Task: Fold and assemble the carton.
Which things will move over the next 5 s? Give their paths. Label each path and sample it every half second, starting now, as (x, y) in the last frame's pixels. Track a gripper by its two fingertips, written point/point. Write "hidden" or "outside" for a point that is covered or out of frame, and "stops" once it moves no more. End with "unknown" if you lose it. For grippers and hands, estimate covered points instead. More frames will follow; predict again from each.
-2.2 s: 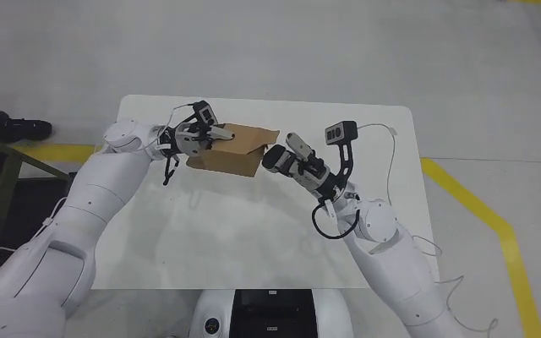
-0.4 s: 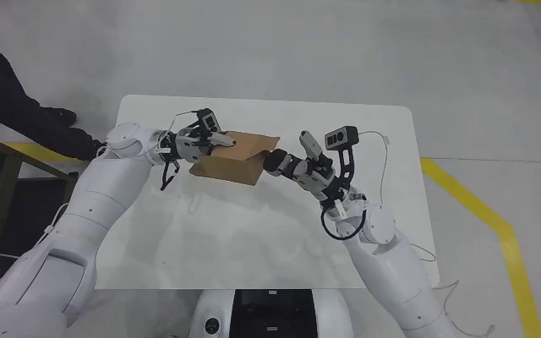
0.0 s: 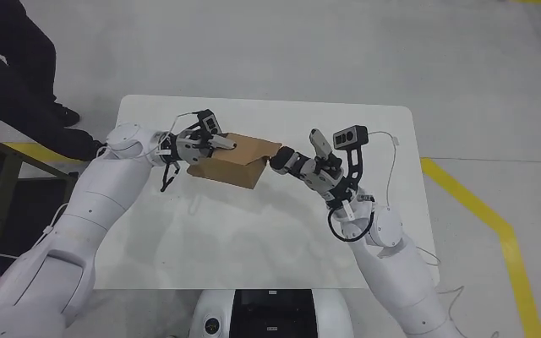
brown cardboard carton: (232, 160) (233, 161) (232, 161) (232, 163) (226, 157) (227, 162) (229, 168) (230, 172) (230, 173) stops
robot's left gripper: (238, 147)/(237, 146) (238, 149)/(238, 148) (238, 149)/(237, 148) (238, 151)/(238, 150) (232, 147)/(232, 146) (236, 148)/(236, 147) (242, 158)/(242, 157) (242, 160)/(242, 159) stops
robot's right gripper: (316, 133)/(273, 151) (312, 131)/(269, 154) (296, 136)/(257, 160) (291, 137)/(253, 162) (314, 130)/(273, 151) (288, 144)/(283, 146) (278, 161)/(302, 146) (276, 165)/(301, 147) (279, 166)/(309, 144) (271, 178)/(302, 152) (262, 183)/(293, 156)

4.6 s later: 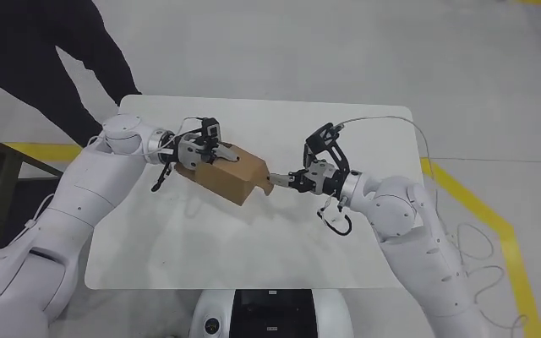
brown cardboard carton: (225, 172) (227, 177) (229, 178) (231, 180) (232, 182) (228, 179) (220, 173) (220, 175) (225, 179) (226, 179) (222, 177)
robot's left gripper: (240, 160)/(240, 160) (241, 164)/(241, 163) (239, 162)/(239, 161) (239, 165)/(239, 164) (242, 168)/(242, 167) (236, 161)/(236, 160) (226, 153)/(226, 153) (228, 158)/(228, 157) (235, 162)/(235, 161) (237, 161)/(236, 160) (233, 159)/(233, 158)
robot's right gripper: (269, 180)/(300, 153) (261, 184)/(293, 155) (253, 186)/(288, 154) (251, 187)/(286, 154) (253, 186)/(288, 154) (258, 184)/(294, 153) (263, 188)/(296, 154) (265, 180)/(297, 148) (252, 187)/(285, 152) (247, 182)/(282, 146) (253, 178)/(290, 143)

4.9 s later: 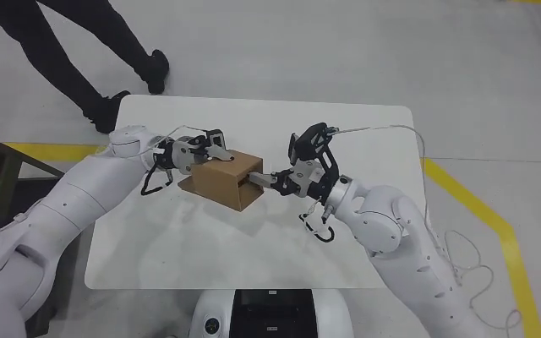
brown cardboard carton: (225, 179) (212, 169) (218, 167) (229, 171) (238, 173) (239, 166) (221, 176) stops
robot's left gripper: (235, 161)/(235, 160) (224, 161)/(224, 161) (243, 159)/(243, 159) (251, 170)/(252, 170) (245, 169)/(281, 156) (249, 159)/(278, 134) (237, 154)/(257, 124) (202, 143)/(200, 103) (179, 143)/(164, 102) (181, 147)/(165, 107) (157, 139)/(131, 99)
robot's right gripper: (249, 178)/(285, 143) (262, 177)/(298, 144) (266, 183)/(301, 150) (273, 184)/(308, 154) (277, 181)/(311, 153) (277, 180)/(310, 153) (268, 186)/(301, 158) (243, 198)/(274, 165) (216, 198)/(254, 169) (214, 197)/(253, 169) (204, 186)/(248, 167)

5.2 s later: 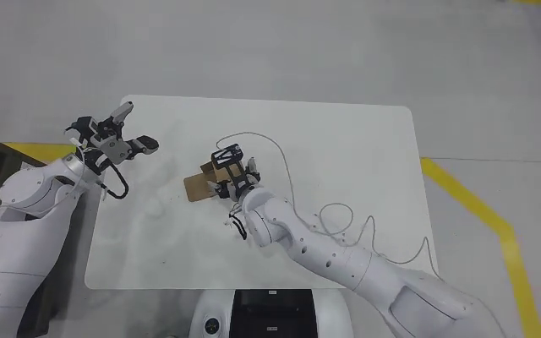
brown cardboard carton: (220, 177) (221, 181) (234, 182) (234, 181) (243, 181) (252, 181) (257, 178) (258, 178) (258, 178) (246, 179) (241, 172)
robot's left gripper: (155, 141)/(128, 101) (154, 141)/(125, 100) (157, 138)/(130, 97) (163, 137)/(139, 95) (165, 137)/(142, 95) (165, 137)/(141, 94) (164, 139)/(141, 97) (164, 140)/(141, 98) (167, 138)/(145, 96) (169, 139)/(149, 96) (173, 156)/(162, 113)
robot's right gripper: (207, 184)/(252, 164) (217, 190)/(261, 168) (244, 185)/(289, 165) (232, 195)/(277, 174) (239, 194)/(283, 176) (266, 178)/(313, 166) (254, 183)/(299, 166) (253, 190)/(294, 169) (264, 181)/(279, 171) (262, 174)/(262, 173) (257, 160)/(257, 160)

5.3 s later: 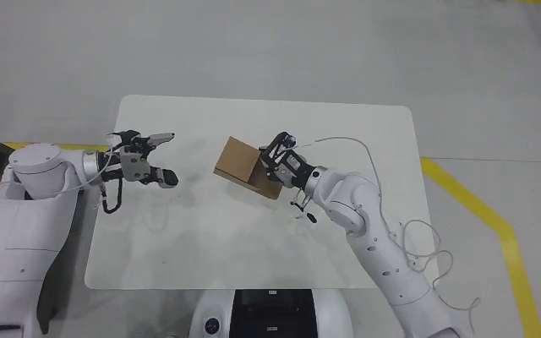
brown cardboard carton: (245, 166) (243, 168) (249, 167) (254, 164) (255, 160) (260, 161) (261, 162) (257, 163) (253, 164) stops
robot's left gripper: (177, 180)/(172, 132) (181, 182)/(175, 133) (179, 157)/(178, 127) (170, 142)/(192, 153) (168, 140)/(194, 157) (172, 145)/(198, 182) (198, 148)/(213, 198) (204, 145)/(218, 195) (208, 146)/(222, 197) (217, 147)/(227, 198) (224, 151)/(232, 202)
robot's right gripper: (258, 155)/(259, 155) (256, 156)/(257, 156) (257, 156)/(257, 155) (263, 149)/(263, 149) (264, 146)/(264, 146) (270, 146)/(270, 145) (266, 144)/(266, 143) (262, 145)/(262, 145) (260, 148)/(260, 147) (255, 148)/(255, 147) (255, 148)/(255, 148)

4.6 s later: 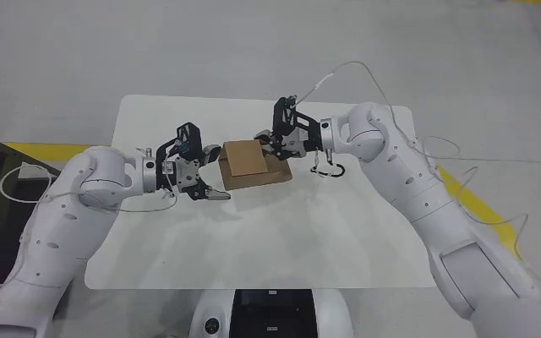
brown cardboard carton: (250, 165) (250, 166) (250, 167) (250, 166) (244, 165) (232, 159) (235, 158) (243, 162) (254, 166) stops
robot's left gripper: (220, 150)/(229, 201) (226, 152)/(234, 203) (230, 158)/(237, 197) (231, 162)/(236, 192) (226, 163)/(231, 192) (213, 156)/(219, 185) (216, 155)/(222, 184) (227, 158)/(232, 190) (237, 162)/(240, 194) stops
robot's right gripper: (255, 147)/(255, 147) (255, 149)/(255, 148) (254, 150)/(254, 150) (252, 150)/(252, 150) (257, 162)/(263, 123) (267, 150)/(274, 114) (262, 138)/(262, 138) (248, 159)/(248, 159) (239, 167)/(239, 166) (233, 171)/(233, 170) (230, 173)/(230, 172)

